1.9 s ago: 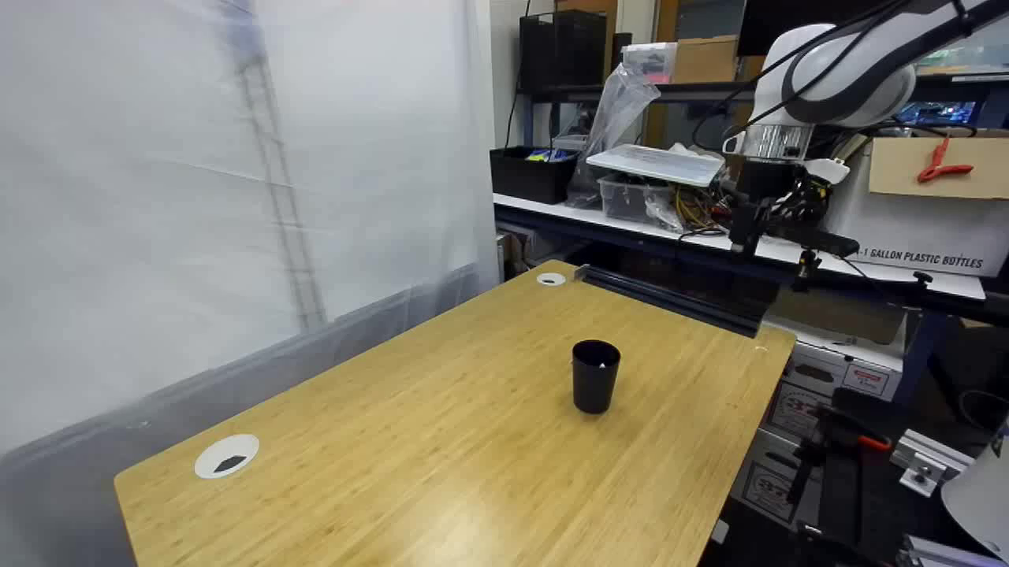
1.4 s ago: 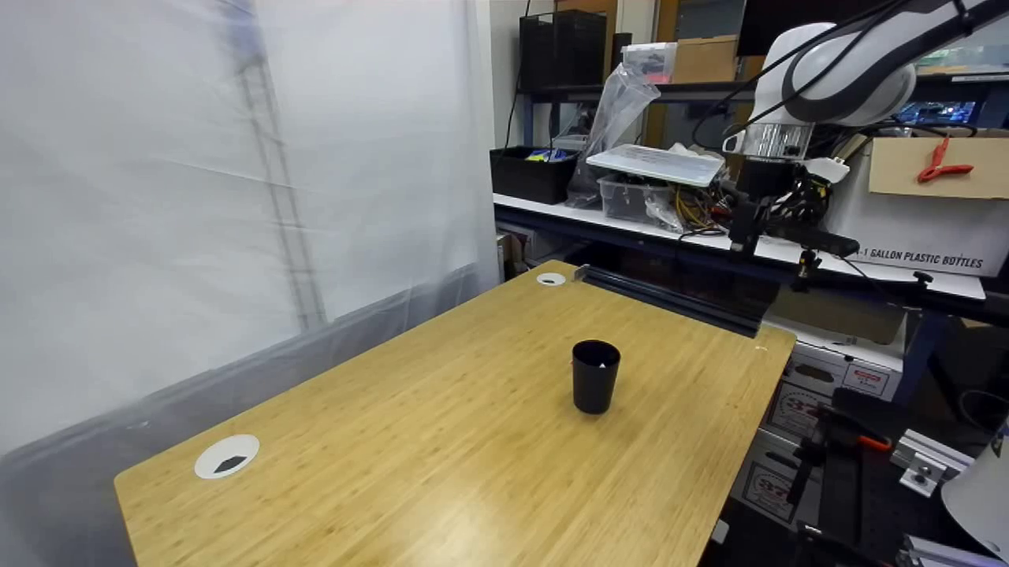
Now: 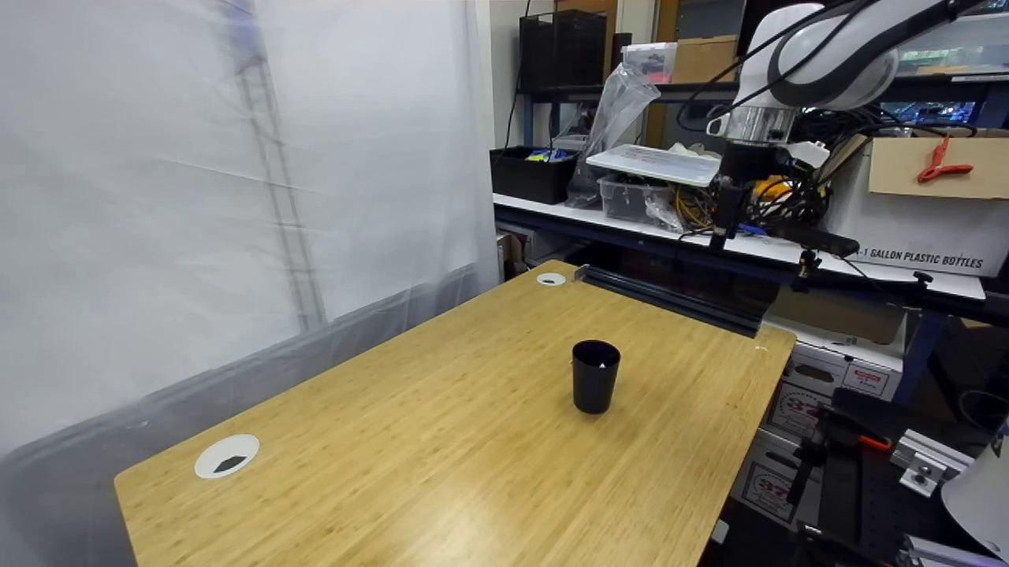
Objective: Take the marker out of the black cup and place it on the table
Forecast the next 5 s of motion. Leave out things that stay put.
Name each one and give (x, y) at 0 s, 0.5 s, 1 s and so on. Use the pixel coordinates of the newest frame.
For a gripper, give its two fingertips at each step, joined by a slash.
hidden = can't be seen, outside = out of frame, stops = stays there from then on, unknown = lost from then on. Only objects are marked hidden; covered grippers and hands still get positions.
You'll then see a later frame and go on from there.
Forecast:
gripper: (727, 237)/(717, 247) (686, 242)/(681, 260) (650, 259)/(646, 282) (627, 277)/(627, 304) (626, 294)/(632, 325) (621, 310)/(632, 342) (619, 317)/(629, 342) (627, 327)/(630, 336) (596, 315)/(604, 334) (578, 258)/(587, 286) (590, 270)/(599, 296)

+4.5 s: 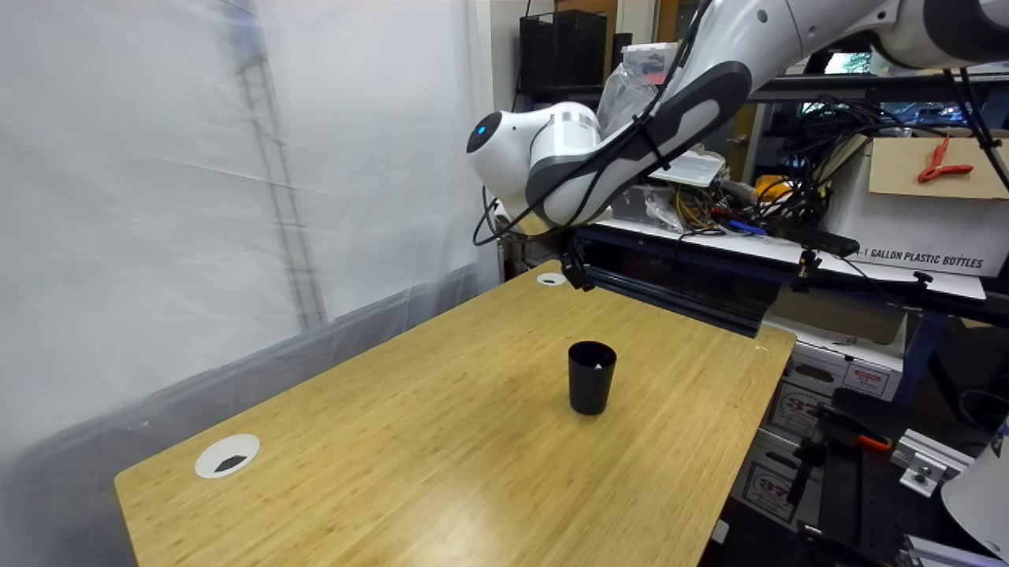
gripper: (578, 258)/(588, 286) (591, 270)/(600, 296) (607, 278)/(616, 304) (612, 281)/(621, 306) (612, 293)/(621, 319) (609, 301)/(618, 327) (611, 314)/(620, 342) (612, 322)/(622, 350) (619, 338)/(627, 358) (616, 344)/(625, 363) (605, 338)/(612, 351)

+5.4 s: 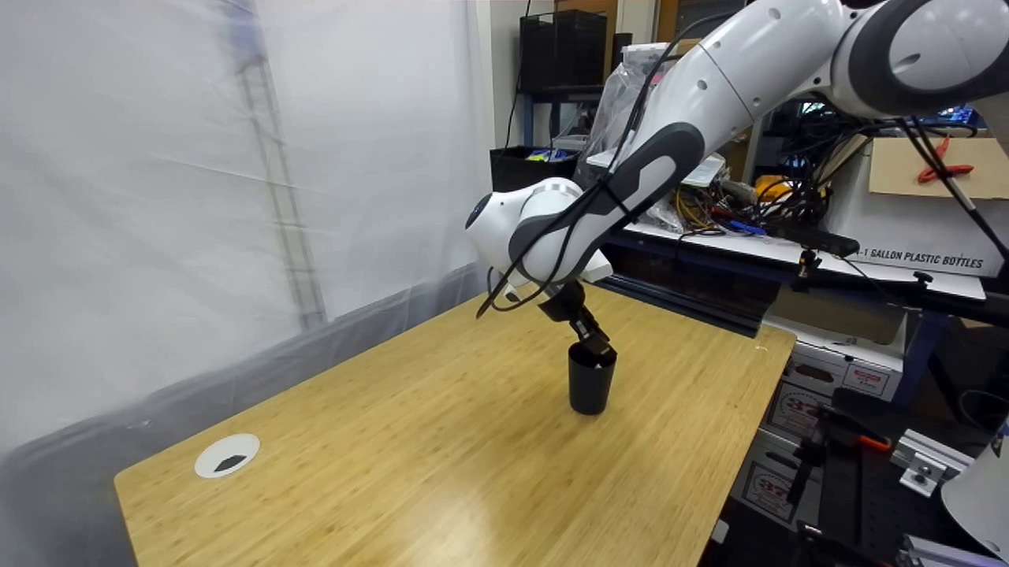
black cup: (591, 378) (592, 378) (593, 378) (598, 378) (601, 378) (605, 377) (610, 376) (613, 378) (603, 376) stops
black and white marker: (591, 384) (592, 384) (593, 384) (597, 384) hidden (605, 381) (608, 381) (609, 379) (600, 354) (599, 332) (602, 312)
gripper: (604, 342)/(611, 355) (604, 344)/(611, 355) (606, 347)/(612, 356) (606, 350)/(617, 363) (609, 353)/(616, 361) (606, 347)/(620, 363) (617, 352)/(626, 363) (621, 357)/(625, 361) (612, 340)/(615, 345) (615, 298)/(618, 302) (618, 284)/(620, 289)

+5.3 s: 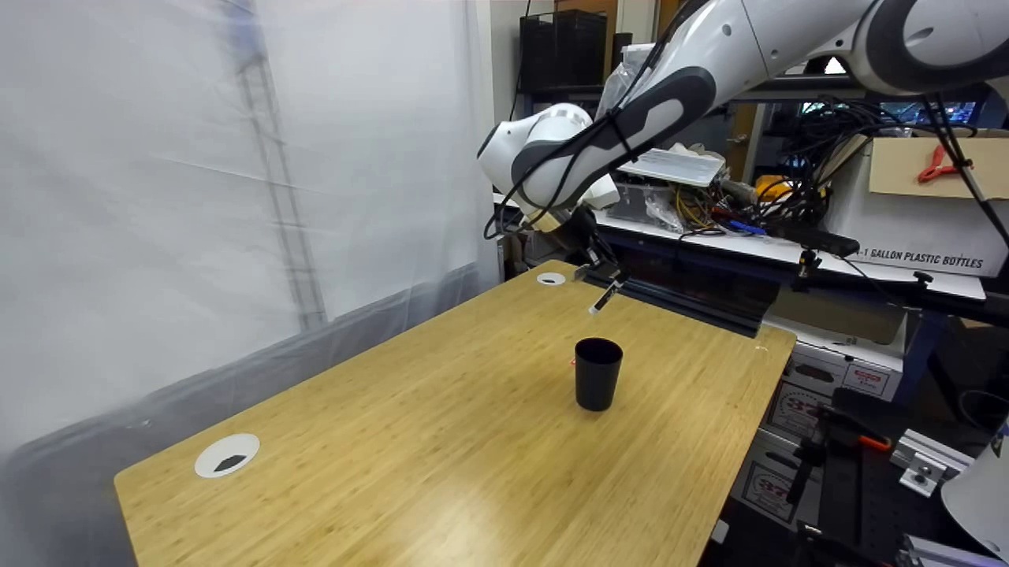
black and white marker: (604, 299) (602, 301) (598, 309) (592, 322) (589, 330) (588, 333) (585, 337) (585, 342) stops
gripper: (621, 274)/(623, 279) (620, 282)/(621, 287) (619, 294)/(619, 299) (612, 312)/(611, 316) (612, 322)/(611, 325) (615, 326)/(614, 329) (609, 333)/(607, 336) (610, 333)/(608, 338) (613, 326)/(607, 340) stops

